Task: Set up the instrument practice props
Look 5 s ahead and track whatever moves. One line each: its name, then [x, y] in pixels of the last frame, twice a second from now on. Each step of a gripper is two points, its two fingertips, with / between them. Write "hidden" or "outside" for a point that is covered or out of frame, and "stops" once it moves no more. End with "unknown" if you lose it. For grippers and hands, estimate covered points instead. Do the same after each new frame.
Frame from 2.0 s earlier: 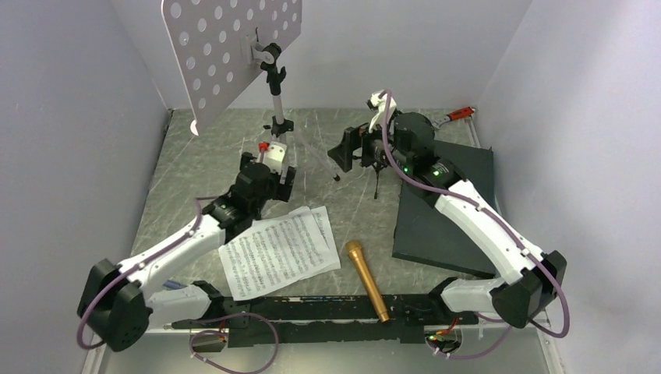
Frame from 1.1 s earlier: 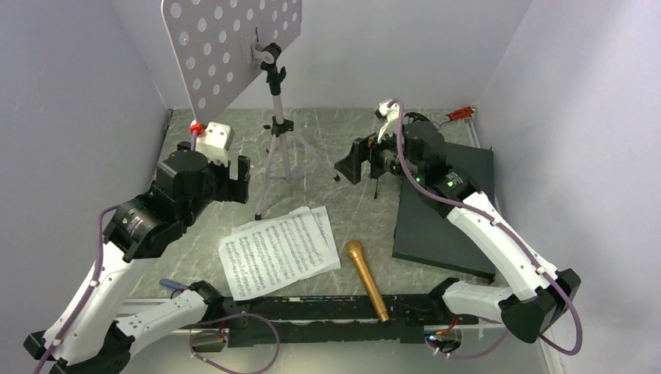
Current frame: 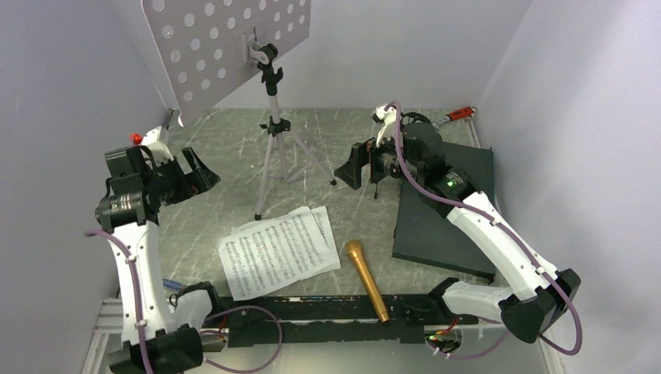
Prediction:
pink perforated music stand: [246, 71] [246, 71] [246, 71] [248, 72] [254, 77] [261, 81] [269, 85] [272, 85] [272, 85] [271, 85] [280, 79]
robot's left gripper: [192, 187]/[218, 177] [137, 149]/[176, 139] [161, 107]/[198, 114] [193, 108]/[212, 115] [215, 120]/[229, 133] [234, 121]/[242, 137] [282, 134]/[287, 148] [282, 138]/[292, 156] [272, 145]/[285, 167] [266, 147]/[282, 171] [256, 171]/[277, 186]
robot's right gripper: [335, 171]/[359, 157] [334, 172]/[357, 158] [332, 171]/[354, 157] [331, 167]/[352, 151] [326, 164]/[345, 148] [316, 154]/[329, 134] [305, 156]/[316, 133] [294, 144]/[308, 121] [262, 141]/[283, 115] [263, 127]/[288, 110] [293, 118]/[314, 109]

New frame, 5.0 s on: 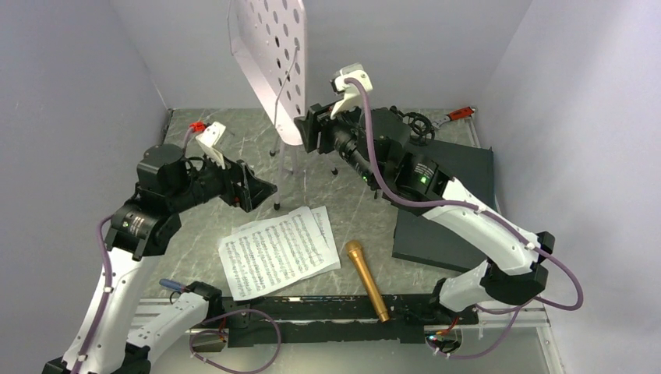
pink perforated music stand: [281, 79] [286, 75] [289, 74] [291, 72] [292, 71] [294, 71] [297, 69] stops
robot's left gripper: [255, 172]/[276, 186] [258, 169]/[281, 179] [275, 155]/[293, 163] [288, 153]/[289, 153] [288, 152]/[290, 153] [289, 154]/[298, 159] [297, 156]/[299, 157] [302, 159]/[304, 160] [309, 157]/[310, 157] [311, 156]/[312, 156] [315, 154]/[317, 154]
robot's right gripper: [297, 118]/[318, 109] [313, 114]/[336, 107] [319, 113]/[341, 105] [325, 107]/[347, 100] [332, 101]/[352, 96] [335, 102]/[356, 96] [342, 98]/[363, 93] [355, 85]/[374, 82] [360, 82]/[380, 78] [371, 88]/[400, 84] [382, 86]/[410, 84]

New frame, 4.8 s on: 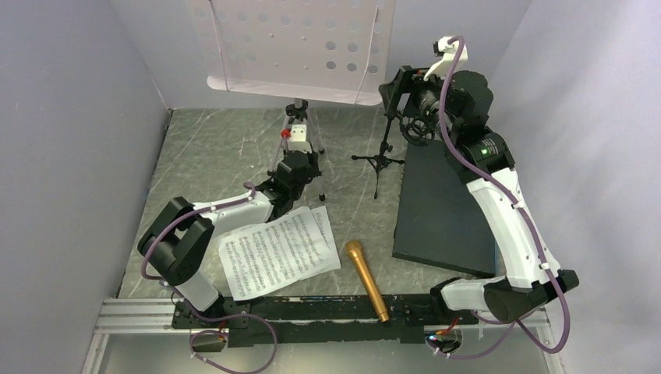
robot's left gripper: [314, 154]/[316, 154] [318, 151]/[320, 151] [320, 150]/[322, 150] [321, 152]/[333, 151] [320, 155]/[343, 153] [310, 166]/[336, 165] [273, 196]/[302, 194] [245, 232]/[271, 221] [210, 244]/[229, 221] [220, 246]/[235, 227] [232, 232]/[232, 232]
robot's right gripper: [382, 86]/[410, 84] [376, 92]/[406, 88] [383, 90]/[413, 88] [389, 96]/[422, 93] [382, 105]/[416, 100] [378, 119]/[408, 111] [365, 162]/[388, 151] [357, 203]/[375, 195] [354, 210]/[369, 202] stops

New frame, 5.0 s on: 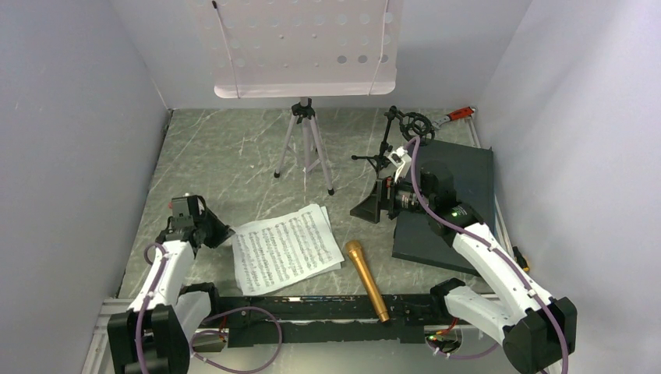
sheet music page: [286, 249] [282, 234] [295, 221] [311, 215] [314, 225] [320, 226] [315, 209] [313, 208] [306, 207] stops
robot's left gripper: [233, 232]/[233, 232] [245, 197]/[245, 197] [291, 198]/[291, 198] [316, 216]/[316, 216] [315, 206]/[315, 206] [280, 189]/[300, 206] [265, 205]/[286, 222] [294, 202]/[304, 221] [290, 205]/[294, 223] [300, 211]/[301, 214] [297, 213]/[297, 213]
robot's right gripper: [351, 211]/[367, 203] [351, 210]/[364, 197] [340, 204]/[348, 185] [313, 229]/[318, 203] [308, 224]/[309, 215] [318, 205]/[318, 205] [327, 185]/[327, 185] [325, 185]/[325, 185] [328, 181]/[328, 181] [324, 181]/[324, 181] [321, 199]/[324, 182]

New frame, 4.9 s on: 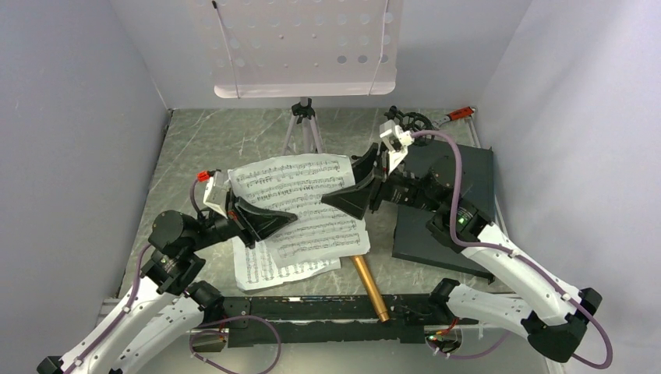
sheet music page: [302, 208] [303, 200] [303, 199] [301, 197] [301, 177] [306, 155] [313, 122] [315, 84] [306, 58] [305, 45] [308, 38]
robot's left gripper: [297, 214]/[297, 214] [295, 208]/[298, 218] [298, 208]/[300, 217] [298, 210]/[298, 210] [297, 192]/[297, 192] [301, 172]/[301, 172] [307, 147]/[307, 147] [309, 105]/[309, 105] [299, 70]/[299, 70] [294, 58]/[294, 58] [301, 50]/[301, 50]
robot's right gripper: [322, 197]/[326, 179] [321, 198]/[321, 198] [321, 197]/[321, 197] [322, 202]/[326, 187] [330, 185]/[345, 163] [343, 150]/[368, 132] [375, 114]/[408, 100] [378, 88]/[407, 77] [386, 53]/[409, 49] [382, 42]/[394, 40] [379, 42]/[388, 41]

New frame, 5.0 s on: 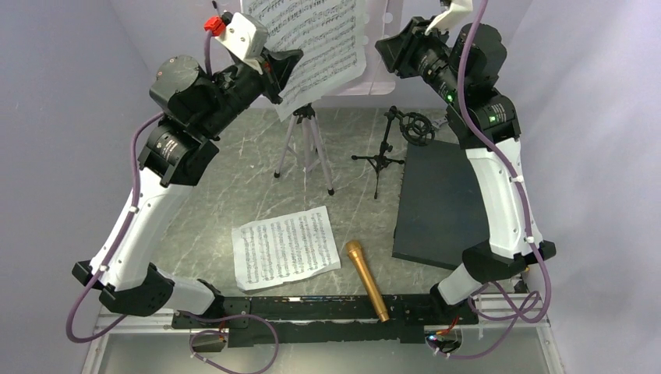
sheet music page: [308, 37] [311, 35] [313, 30] [322, 30] [330, 31] [340, 39] [345, 43] [335, 47] [342, 44] [360, 44] [368, 43]
robot's left gripper: [302, 50]/[302, 50] [305, 46]/[305, 46] [305, 40]/[305, 40] [311, 37]/[311, 37] [318, 38]/[318, 38] [333, 49]/[333, 49] [333, 43]/[341, 54] [316, 53]/[322, 59] [326, 49]/[326, 49] [341, 42]/[341, 42] [331, 33]/[348, 57]
robot's right gripper: [378, 42]/[387, 42] [379, 41]/[382, 40] [379, 43]/[379, 43] [377, 50]/[378, 50] [376, 53]/[376, 53] [369, 56]/[370, 56] [369, 58]/[369, 58] [369, 58]/[369, 58] [367, 59]/[368, 59] stops

